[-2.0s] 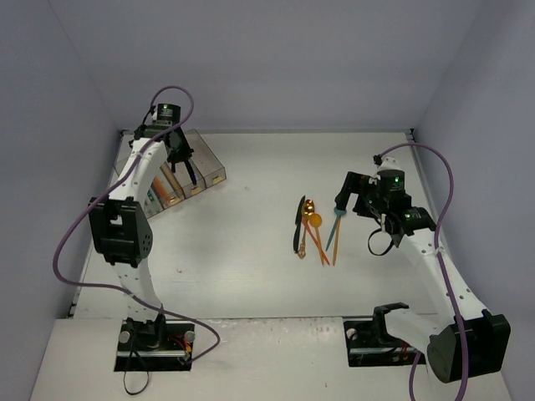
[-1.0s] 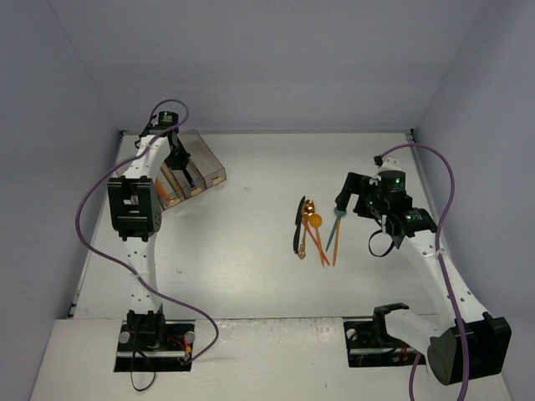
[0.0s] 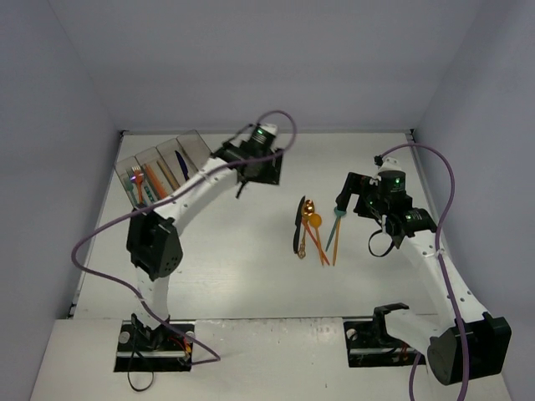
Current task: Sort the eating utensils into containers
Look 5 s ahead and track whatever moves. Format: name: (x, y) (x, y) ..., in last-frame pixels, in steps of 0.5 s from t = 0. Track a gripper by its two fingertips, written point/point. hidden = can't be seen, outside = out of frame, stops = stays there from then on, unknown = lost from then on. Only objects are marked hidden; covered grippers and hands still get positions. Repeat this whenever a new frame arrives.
black knife: (298, 224) (298, 224) (298, 224) (296, 225) (262, 244) (253, 249) (254, 249) (246, 233) (208, 182) (185, 163) (186, 168)
robot's left gripper: (255, 178)/(275, 181) (282, 224)/(297, 229) (290, 227)/(302, 231) (294, 228)/(298, 230) (253, 248)/(258, 250) (248, 251)/(255, 253) (250, 252)/(254, 253) (243, 239)/(248, 240) (204, 183)/(209, 182) (181, 157)/(185, 156) (179, 168)/(189, 163)

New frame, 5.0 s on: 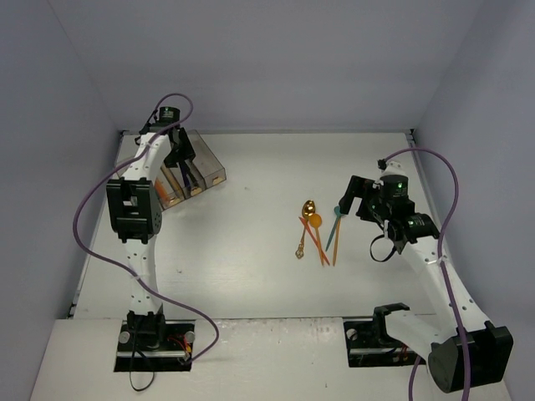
yellow-orange knife: (337, 238) (337, 238) (337, 238) (337, 238) (342, 238) (348, 240) (316, 201) (297, 192) (289, 190) (255, 183) (191, 168)
robot's left gripper: (178, 167)/(191, 162) (204, 157)/(224, 155) (203, 198)/(226, 198) (192, 199)/(221, 200) (191, 200)/(221, 201) (201, 202)/(229, 203) (252, 203)/(276, 208) (282, 203)/(295, 206) (289, 207)/(292, 208) (242, 191)/(246, 191) (179, 169)/(183, 167)
robot's right gripper: (341, 202)/(371, 208) (339, 212)/(364, 218) (335, 231)/(356, 236) (337, 239)/(350, 242) (341, 239)/(346, 240) (348, 240)/(350, 240) (313, 196)/(315, 196) (293, 191)/(295, 192) (287, 189)/(294, 191) (299, 186)/(325, 192) (317, 197)/(346, 201)

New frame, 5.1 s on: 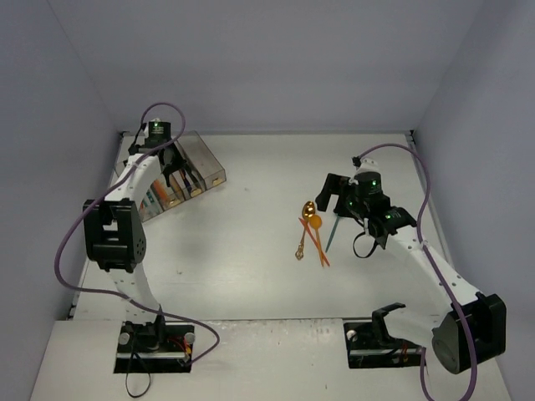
red-orange knife: (314, 240) (314, 240) (314, 240) (314, 240) (313, 239) (304, 238) (284, 235) (258, 214) (261, 195) (262, 192) (244, 187)
ornate gold spoon: (305, 226) (305, 226) (305, 226) (305, 226) (305, 226) (301, 224) (293, 210) hidden (293, 209) stops
robot's left gripper: (178, 168)/(182, 166) (173, 175)/(190, 167) (176, 171)/(200, 165) (172, 199)/(197, 195) (171, 200)/(196, 197) (173, 201)/(199, 199) (175, 202)/(202, 199) (208, 215)/(232, 214) (245, 209)/(268, 209) (266, 205)/(269, 205) (250, 201)/(254, 200)
robot's right gripper: (317, 198)/(346, 202) (317, 210)/(345, 211) (305, 237)/(318, 234) (307, 238)/(314, 236) (309, 238)/(313, 237) (302, 234)/(304, 233) (284, 231)/(286, 231) (257, 212)/(259, 211) (261, 192)/(263, 192) (265, 189)/(267, 190) (278, 187)/(304, 192)

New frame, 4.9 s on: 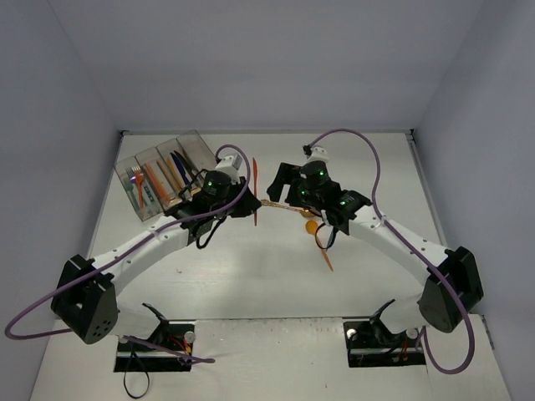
red-orange knife: (255, 190) (198, 173) (189, 171) (185, 170) stops
orange plastic spoon: (318, 241) (318, 241) (318, 241) (318, 241) (318, 241) (314, 242) (308, 242) (303, 242) (294, 243) (274, 208) (267, 178)
ornate gold spoon: (293, 209) (293, 209) (293, 209) (293, 209) (293, 209) (290, 209) (286, 209) stops
teal plastic spoon: (335, 225) (335, 225) (335, 225) hidden hidden hidden hidden hidden (303, 218) stops
robot's left gripper: (256, 203)/(260, 202) (188, 174)/(192, 172) (178, 177)/(191, 170) (200, 167)/(218, 166) (203, 203)/(227, 206) (200, 208)/(225, 211) (201, 213)/(226, 216) (201, 215)/(226, 217) (203, 215)/(227, 217) (209, 218)/(232, 219) (236, 211)/(258, 215)
robot's right gripper: (269, 189)/(294, 193) (322, 188)/(351, 196) (325, 198)/(355, 203) (322, 214)/(350, 218) (308, 243)/(329, 241) (312, 239)/(315, 239) (299, 241)/(306, 240) (301, 248)/(311, 246) (298, 257)/(300, 256) (277, 234)/(279, 234) (264, 194)/(267, 194)

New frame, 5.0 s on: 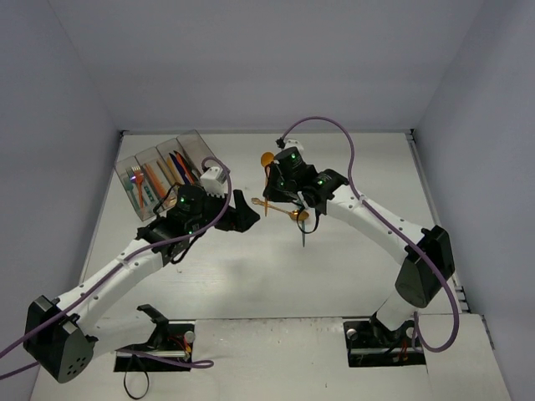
orange plastic spoon: (267, 178) (264, 177) (265, 178) (264, 178) (257, 176) hidden hidden hidden (201, 162) stops
robot's left gripper: (236, 211)/(258, 215) (245, 201)/(266, 204) (258, 199)/(263, 200) (261, 198)/(264, 199) (240, 191)/(243, 191) (204, 157)/(207, 155) (199, 164)/(211, 159) (234, 163)/(248, 171) (256, 185)/(266, 201) (265, 198)/(272, 215) (263, 203)/(269, 212)
robot's right gripper: (264, 194)/(267, 194) (260, 193)/(262, 194) (261, 193)/(263, 194) (261, 187)/(273, 192) (299, 176)/(323, 189) (317, 188)/(344, 198) (318, 196)/(346, 204) (322, 200)/(350, 206) (322, 207)/(351, 212) (323, 211)/(352, 216) (324, 211)/(352, 216)

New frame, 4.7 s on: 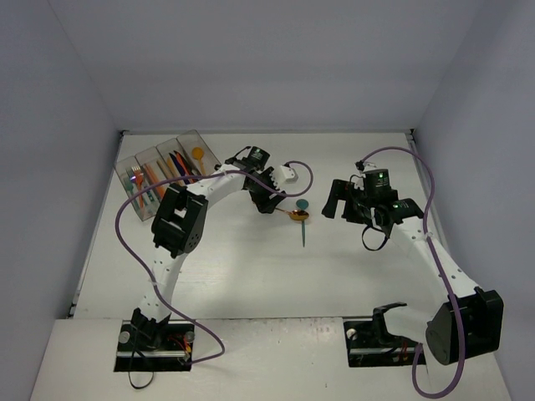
ornate gold spoon: (283, 210) (281, 214) (270, 226) (269, 227) (270, 228) (269, 227) (234, 193) (200, 152) (203, 159) stops
robot's left gripper: (265, 198)/(272, 214) (261, 214)/(264, 218) (253, 235)/(256, 238) (259, 226)/(268, 232) (266, 227)/(272, 232) (268, 229)/(271, 231) (234, 195)/(238, 196) (196, 146)/(199, 145) (195, 154)/(204, 150) (201, 153)/(216, 148) (273, 195)/(289, 197)
robot's right gripper: (323, 212)/(352, 216) (325, 211)/(354, 216) (325, 212)/(354, 217) (326, 212)/(355, 217) (329, 211)/(358, 216) (330, 211)/(359, 216) (331, 210)/(361, 215) (332, 211)/(362, 216) (333, 213)/(363, 218) (334, 213)/(364, 218) (344, 210)/(375, 218)

